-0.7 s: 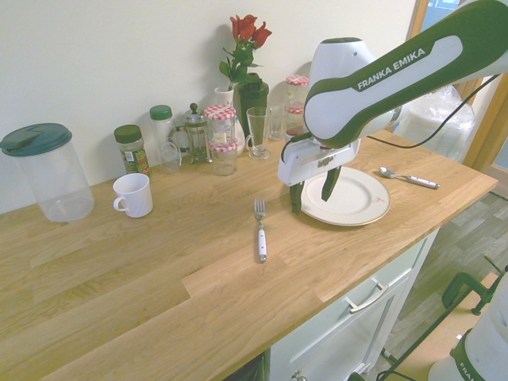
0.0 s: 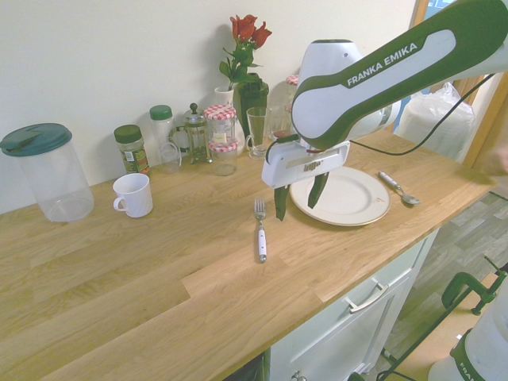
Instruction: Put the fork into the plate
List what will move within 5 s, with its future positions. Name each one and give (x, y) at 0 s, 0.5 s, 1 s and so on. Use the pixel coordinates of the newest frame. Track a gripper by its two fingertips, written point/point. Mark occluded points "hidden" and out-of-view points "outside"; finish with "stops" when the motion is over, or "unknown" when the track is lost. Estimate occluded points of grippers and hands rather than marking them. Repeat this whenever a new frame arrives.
fork with white handle: (261, 230) (261, 230) (261, 230) (261, 230) (261, 230) (256, 231) (248, 231) (252, 226) (283, 207) (318, 193) (340, 193)
robot gripper: (281, 220)/(310, 208) (256, 230)/(292, 219) (240, 240)/(280, 230) (238, 247)/(277, 239) (242, 248)/(271, 243) (247, 249)/(264, 246) (250, 250)/(258, 248) (254, 244)/(262, 242) (283, 223)/(291, 223) (317, 208)/(326, 208) (339, 207)/(348, 207)

